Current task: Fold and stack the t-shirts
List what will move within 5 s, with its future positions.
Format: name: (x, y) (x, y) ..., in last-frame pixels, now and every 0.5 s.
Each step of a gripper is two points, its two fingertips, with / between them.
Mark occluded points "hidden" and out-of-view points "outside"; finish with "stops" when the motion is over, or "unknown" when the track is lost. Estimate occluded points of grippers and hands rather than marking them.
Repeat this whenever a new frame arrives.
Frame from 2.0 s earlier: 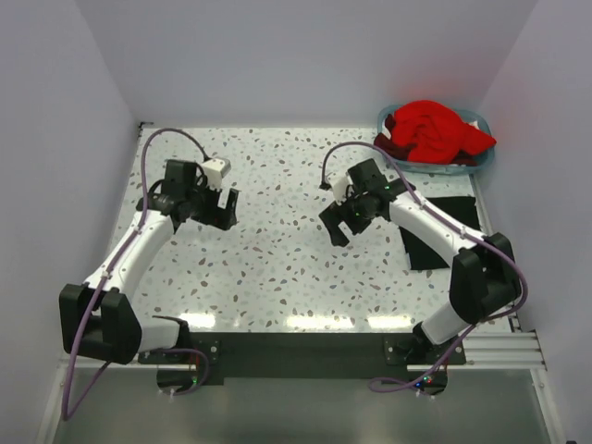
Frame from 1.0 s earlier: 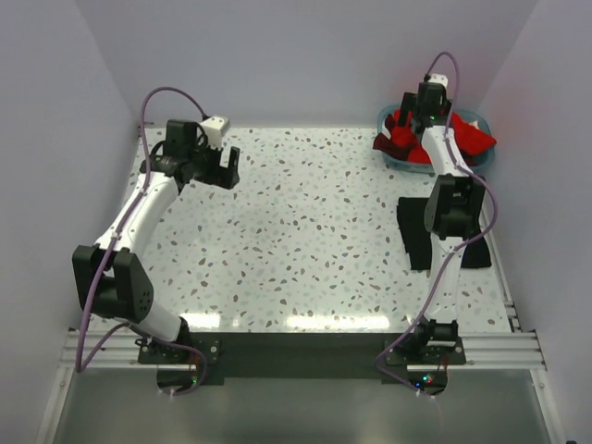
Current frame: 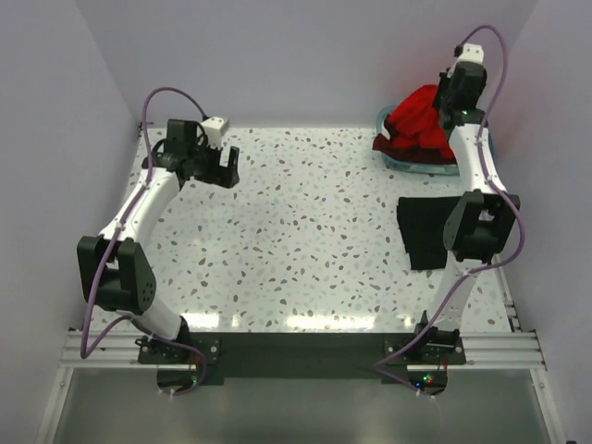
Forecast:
red t-shirt: (426, 120) (408, 107) (319, 140) (269, 202) (268, 233) (268, 233) (268, 233) (268, 233) (270, 231) (272, 227) (272, 226)
robot's left gripper: (210, 171)/(238, 179) (192, 166)/(219, 171) (157, 150)/(184, 152) (168, 182)/(192, 194) (201, 242)/(213, 260) (205, 242)/(214, 252) (198, 194)/(213, 207) (263, 264)/(265, 292) (257, 276)/(258, 278) (246, 217)/(254, 238) (271, 278)/(276, 306)
robot's right gripper: (442, 94)/(442, 94) (418, 54)/(418, 54) (326, 30)/(326, 30) (336, 166)/(365, 154) (344, 243)/(357, 226) (362, 235)/(374, 219) (355, 205)/(367, 190) (378, 229)/(390, 215) (387, 224)/(387, 224) (387, 181)/(387, 181) (387, 198)/(387, 198)

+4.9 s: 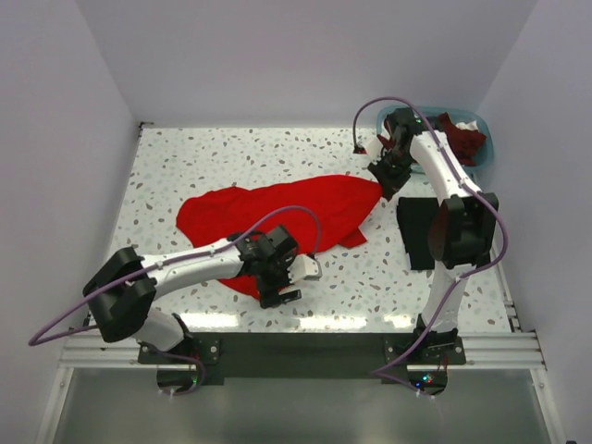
red t-shirt: (272, 227) (272, 225) (278, 152) (272, 105) (268, 111) (259, 116) (270, 88) (268, 89) (267, 165) (268, 181) (269, 185)
robot's left gripper: (272, 277)/(276, 305) (265, 281)/(265, 281) (191, 109)/(191, 109) (159, 46)/(159, 46) (140, 63)/(140, 63) (107, 19)/(107, 19) outside (148, 60)/(148, 60) (187, 180)/(202, 209) (219, 229)/(227, 249) (213, 226)/(224, 241)
robot's right gripper: (387, 197)/(387, 197) (386, 200)/(386, 200) (385, 106)/(385, 106) (390, 38)/(390, 38) (392, 66)/(392, 66) (419, 11)/(419, 11) (390, 11)/(390, 11) (391, 55)/(391, 55) (373, 207)/(385, 178) (356, 203)/(362, 194) (352, 198)/(355, 193)

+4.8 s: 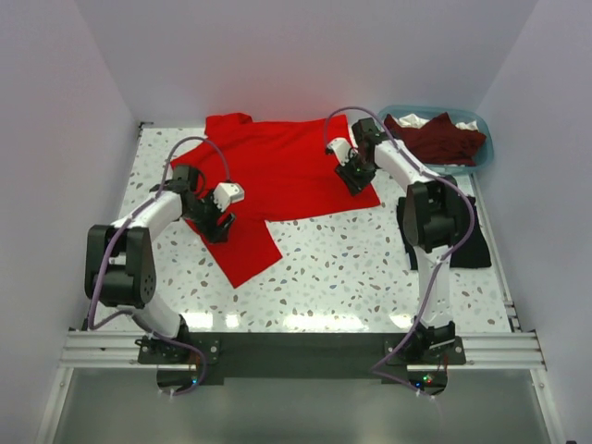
red t-shirt: (268, 181) (272, 194) (273, 200) (274, 202) (277, 213) (279, 223) (279, 225) (280, 229) (279, 230) (275, 232) (268, 233)
robot's left gripper: (216, 225)/(227, 240) (209, 244)/(217, 261) (210, 260)/(214, 281) (216, 239)/(223, 257) (220, 266)/(222, 284) (225, 267)/(226, 285) (217, 264)/(220, 282) (213, 276)/(216, 294) (196, 240)/(205, 255) (175, 248)/(185, 259) (165, 252)/(176, 265)
robot's right gripper: (352, 195)/(356, 189) (354, 217)/(356, 213) (364, 247)/(367, 242) (361, 233)/(363, 230) (366, 243)/(368, 240) (368, 248)/(370, 244) (372, 257)/(373, 253) (375, 270)/(377, 266) (364, 245)/(366, 239) (371, 256)/(374, 251) (367, 274)/(370, 270)

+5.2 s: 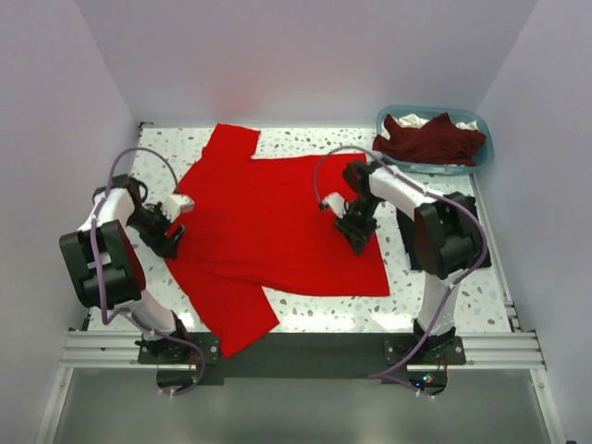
robot's left gripper: (163, 241)/(177, 257) (175, 137)/(195, 151) (190, 132)/(211, 141) (192, 131)/(213, 139) (192, 131)/(213, 139) (193, 133)/(214, 139) (193, 128)/(214, 134) (205, 139)/(224, 145) (221, 138)/(225, 139) (222, 131)/(222, 131) (209, 121)/(209, 121)
robot's right gripper: (357, 254)/(360, 249) (353, 144)/(360, 139) (350, 150)/(360, 146) (353, 151)/(365, 149) (350, 154)/(366, 153) (356, 153)/(366, 153) (361, 153)/(361, 153) (360, 153)/(360, 153) (358, 154)/(358, 154) (358, 159)/(358, 159) (357, 148)/(357, 148)

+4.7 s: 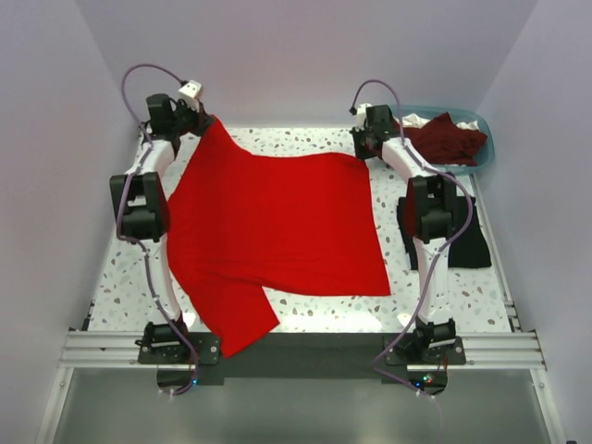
red t-shirt: (265, 233) (266, 239) (267, 245) (268, 251) stops
robot's left gripper: (214, 118)/(214, 118) (208, 131)/(208, 131) (200, 153)/(200, 153) (202, 200)/(202, 200) (191, 205)/(202, 215) (199, 196)/(209, 205) (202, 201)/(213, 209) (213, 202)/(213, 202) (222, 215)/(226, 221) (172, 200)/(184, 204) (185, 224)/(197, 220)
robot's right gripper: (358, 155)/(358, 155) (359, 150)/(359, 150) (367, 152)/(367, 152) (368, 180)/(368, 180) (367, 198)/(372, 191) (359, 201)/(364, 194) (357, 206)/(362, 199) (358, 208)/(362, 201) (357, 207)/(362, 200) (304, 208)/(309, 198) (249, 229)/(249, 211)

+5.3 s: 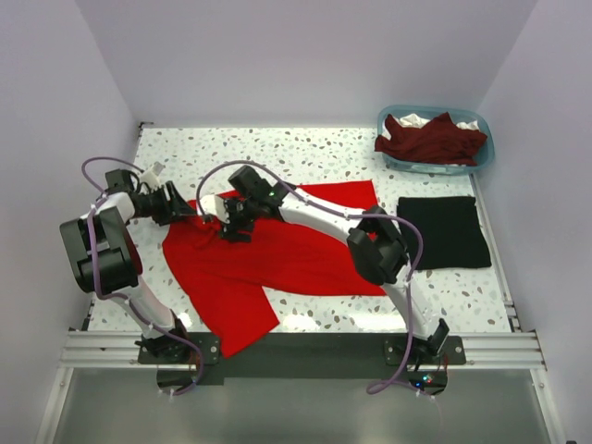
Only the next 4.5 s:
robot's left gripper: (186, 217)/(196, 212) (195, 218)/(202, 213) (198, 213)/(198, 213) (188, 187)/(188, 187) (182, 189)/(187, 186) (169, 192)/(178, 191) (187, 228)/(195, 229) (187, 234)/(195, 235) (194, 233)/(194, 233) (208, 246)/(208, 246)
robot's right gripper: (229, 241)/(227, 222) (232, 243)/(231, 237) (230, 234)/(230, 234) (235, 232)/(235, 232) (238, 237)/(237, 229) (232, 239)/(231, 229) (235, 238)/(235, 237) (235, 237)/(235, 237) (236, 235)/(236, 235) (247, 227)/(247, 227)

